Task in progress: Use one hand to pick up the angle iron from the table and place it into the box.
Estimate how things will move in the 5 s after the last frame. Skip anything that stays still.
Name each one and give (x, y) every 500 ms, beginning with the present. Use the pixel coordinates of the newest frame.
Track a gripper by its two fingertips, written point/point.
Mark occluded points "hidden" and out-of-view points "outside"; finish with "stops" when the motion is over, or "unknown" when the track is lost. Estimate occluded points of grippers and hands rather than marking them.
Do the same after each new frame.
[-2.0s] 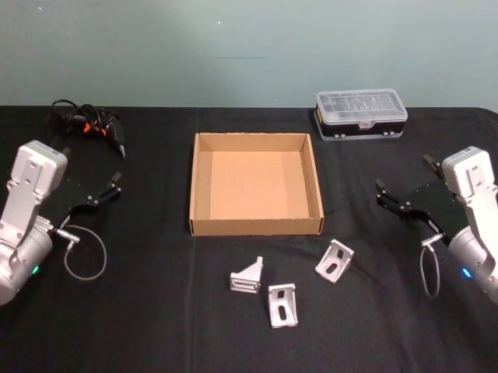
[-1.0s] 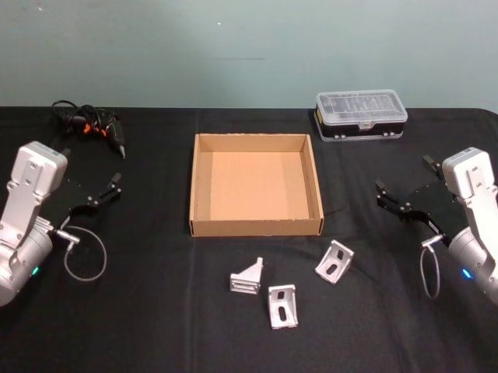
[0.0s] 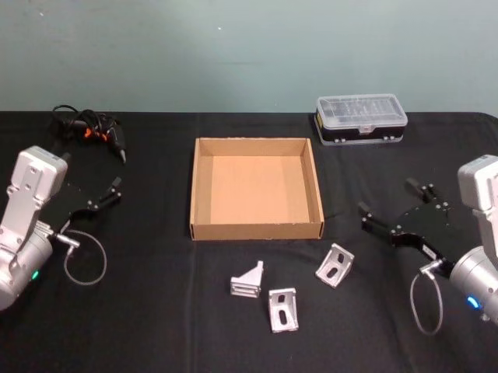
silver slotted angle bracket: (335, 261) (335, 261) (335, 261) (335, 261) (335, 261) (334, 261) (334, 260) (333, 259) (326, 244) (309, 210) (292, 176)
robot's right gripper: (362, 207)/(407, 183) (333, 247)/(371, 220) (325, 262)/(361, 235) (323, 263)/(360, 236) (325, 260)/(357, 236) (333, 254)/(349, 242) (341, 250)/(345, 247) (341, 250)/(345, 247) (343, 231)/(347, 228) (331, 165)/(335, 161) (296, 144)/(300, 141)

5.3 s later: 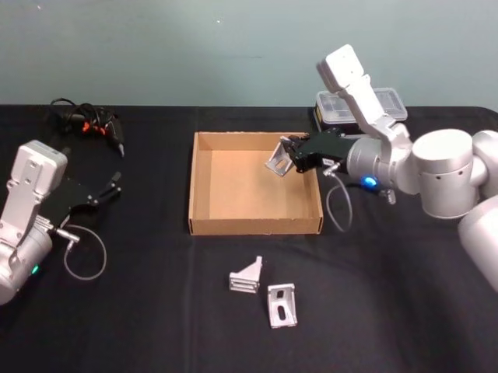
silver slotted angle bracket: (282, 156) (277, 165) (280, 173) (289, 170) stops
robot's right gripper: (287, 148)/(290, 145) (282, 154)/(286, 151) (278, 156)/(287, 149) (270, 162)/(294, 144) (266, 165)/(299, 141) (268, 162)/(301, 137) (276, 189)/(311, 161) (281, 264)/(313, 229) (278, 298)/(307, 259) (271, 306)/(298, 267) (269, 306)/(297, 269)

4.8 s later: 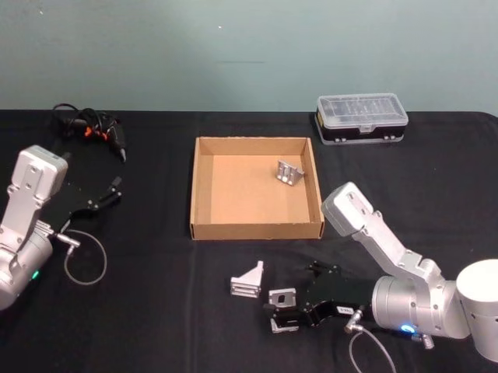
silver slotted angle bracket: (282, 306) (282, 306) (277, 304) (276, 301) (282, 276) (284, 221) (277, 187) (263, 178) (258, 180) (258, 189) (258, 189)
robot's right gripper: (269, 307)/(297, 269) (271, 302)/(294, 271) (279, 293)/(289, 279) (284, 288)/(287, 285) (291, 263)/(294, 259) (293, 198)/(296, 195) (287, 169)/(290, 167) (267, 165)/(270, 163) (263, 167)/(269, 162) (255, 173)/(275, 156) (251, 179)/(282, 151)

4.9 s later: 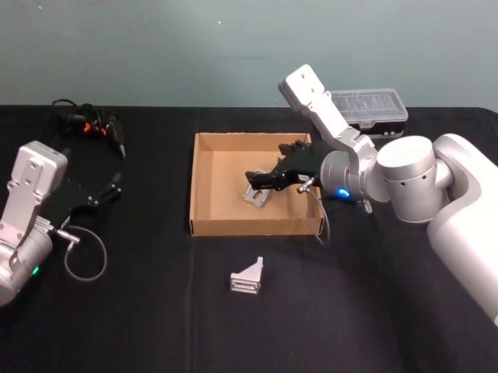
robot's right gripper: (250, 178)/(281, 151) (249, 190)/(280, 158) (250, 240)/(283, 204) (242, 268)/(274, 232) (239, 274)/(270, 237) (237, 280)/(267, 242) (236, 291)/(265, 253) (234, 291)/(263, 253) (232, 288)/(261, 251) (233, 287)/(259, 253) (238, 279)/(253, 259)

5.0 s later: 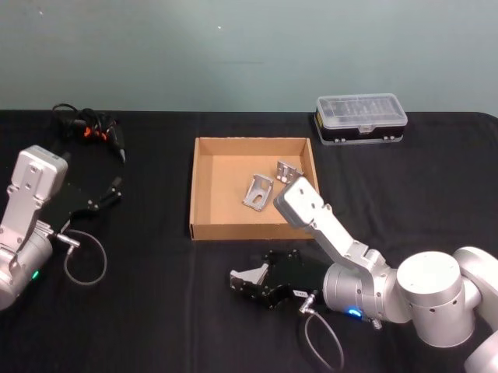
silver triangular angle bracket: (248, 281) (250, 263) (251, 245) (253, 228) (240, 189) (234, 184) (229, 189) stops
robot's right gripper: (238, 279)/(253, 259) (238, 279)/(253, 259) (236, 269)/(251, 248) (241, 228)/(259, 210) (228, 188)/(246, 172) (218, 179)/(236, 166) (217, 181)/(235, 168) (211, 186)/(242, 163) (217, 180)/(250, 156) (264, 163)/(306, 141) (289, 171)/(334, 152)

